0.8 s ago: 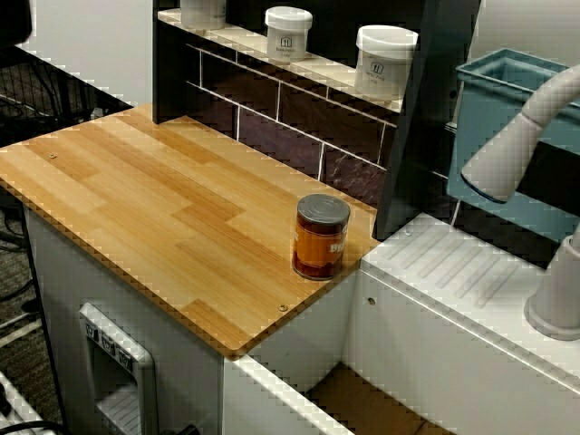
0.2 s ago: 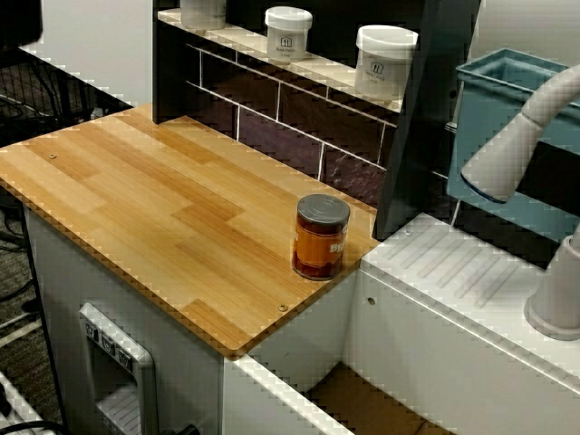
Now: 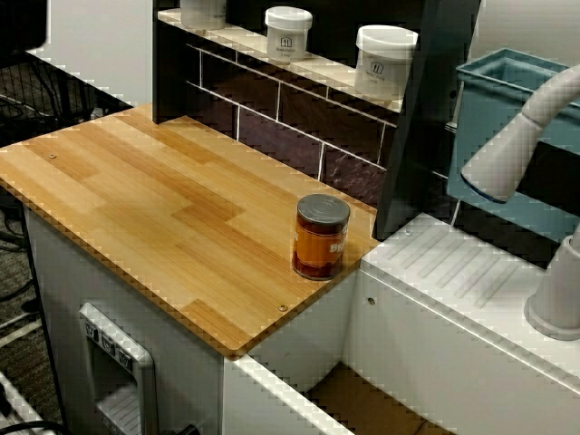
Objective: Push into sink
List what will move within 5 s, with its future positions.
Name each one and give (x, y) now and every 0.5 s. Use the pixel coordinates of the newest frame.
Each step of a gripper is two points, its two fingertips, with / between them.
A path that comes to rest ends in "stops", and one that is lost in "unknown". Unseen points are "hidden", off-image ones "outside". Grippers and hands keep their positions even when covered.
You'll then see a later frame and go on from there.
black robot gripper: (0, 39)/(32, 48) (32, 45)/(69, 55) (68, 48)/(110, 61) (84, 64)/(131, 78) (110, 88)/(158, 104) (152, 123)/(196, 144) (174, 143)/(216, 166) (191, 158)/(233, 183) (206, 168)/(247, 194) (216, 170)/(257, 194) (243, 192)/(284, 216)

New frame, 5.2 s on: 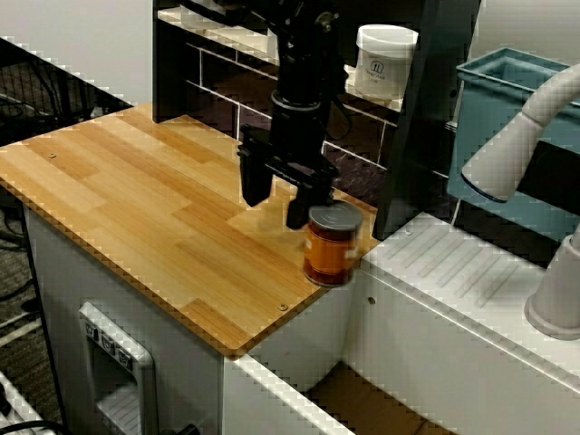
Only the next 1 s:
orange-labeled tin can: (333, 244) (344, 318) (352, 391)
black robot gripper: (255, 202)/(296, 227) (265, 222)/(307, 248) (268, 232)/(310, 260)

